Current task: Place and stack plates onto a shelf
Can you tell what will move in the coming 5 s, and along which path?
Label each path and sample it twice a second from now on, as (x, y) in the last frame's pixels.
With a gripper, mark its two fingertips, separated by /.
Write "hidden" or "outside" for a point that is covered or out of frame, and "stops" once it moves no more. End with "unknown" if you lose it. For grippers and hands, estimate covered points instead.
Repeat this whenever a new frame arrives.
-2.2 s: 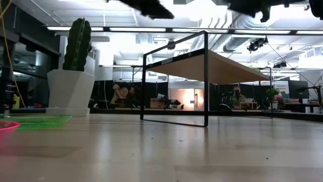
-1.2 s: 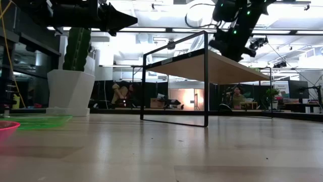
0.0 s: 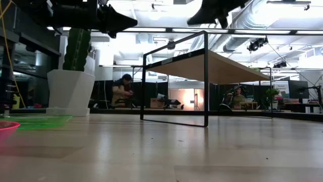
robot's right gripper: (188, 23)/(188, 23) (190, 19)/(190, 19) (188, 13)/(188, 13) (230, 10)/(229, 13) outside outside outside outside outside outside outside

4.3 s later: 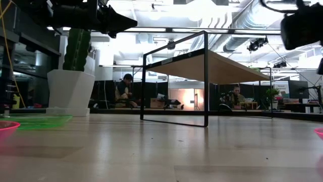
translucent pink plate: (320, 133) (320, 133) (320, 133) (318, 130) (316, 127) (313, 136) (304, 130) (289, 97) (264, 52) (234, 25) (263, 74)
robot's right gripper: outside outside outside outside outside outside outside (295, 61)/(295, 61) (263, 21)/(263, 21) outside (223, 16)/(223, 16)

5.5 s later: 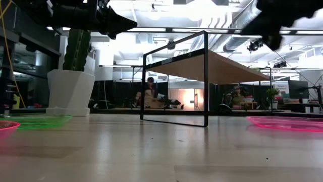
translucent pink plate: (292, 124) (292, 124) (292, 124) (292, 124) (289, 123) (288, 118) (288, 120) (289, 124) (291, 125) (294, 126) (294, 126)
robot's right gripper: (240, 32)/(240, 32) (317, 75)/(317, 75) (307, 93)/(299, 93) (290, 128)/(286, 116) (280, 131)/(281, 124) (282, 105)/(282, 105) (297, 35)/(297, 35) (275, 100)/(275, 101) (240, 124)/(244, 119) (249, 103)/(252, 98) (255, 117)/(259, 113)

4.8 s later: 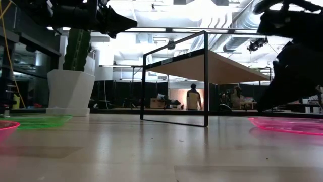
translucent pink plate: (294, 126) (294, 126) (289, 122) (282, 119) (284, 122) (282, 122) (280, 121) (273, 91) (265, 54) (253, 26) (224, 35)
robot's right gripper: (257, 107)/(261, 103) (255, 118)/(259, 113) (261, 133)/(264, 128) (271, 107)/(271, 107) (273, 86)/(273, 86) (276, 121)/(277, 118) (268, 127)/(268, 125) (269, 108)/(269, 108) (280, 43)/(280, 43) outside outside

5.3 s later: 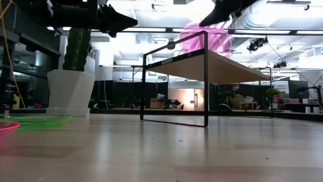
translucent pink plate: (206, 40) (207, 48) (208, 55) hidden hidden hidden hidden hidden hidden hidden hidden
robot's left gripper: (138, 22)/(138, 22) (137, 23)/(137, 23) (137, 23)/(137, 23) (137, 25)/(137, 25) (131, 2)/(131, 2) (114, 21)/(102, 12) (77, 96)/(65, 88) (75, 77)/(47, 73) (81, 99)/(54, 109) (69, 109)/(42, 115) (75, 122)/(52, 126)
robot's right gripper: (201, 25)/(201, 25) (198, 46)/(198, 46) (201, 48)/(204, 47) (197, 40)/(202, 38) (211, 31)/(215, 30) (232, 20)/(235, 22) (235, 32)/(239, 34) stops

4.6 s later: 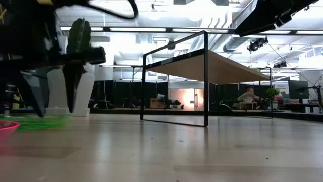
translucent green plate: (32, 121) (30, 118) (34, 112) (68, 93) (125, 49) (178, 15) (210, 21) (214, 25) (225, 49) (228, 55) (227, 62)
robot's left gripper: (70, 112)/(45, 117) (75, 122)/(52, 126) (75, 120)/(74, 120) (91, 85)/(91, 85) (124, 19)/(124, 19) (167, 6)/(167, 6) (193, 19)/(193, 19) (200, 31)/(200, 31) (205, 61)/(205, 61) (209, 60)/(209, 60) (212, 56)/(215, 53)
robot's right gripper: (235, 32)/(239, 35) (235, 32)/(239, 35) (235, 32)/(239, 35) (236, 33)/(239, 36) (236, 33)/(239, 36) (237, 33)/(239, 37) (237, 34)/(239, 38) (237, 36)/(239, 40) (236, 43)/(238, 45) (234, 40)/(237, 43) (234, 40)/(237, 42)

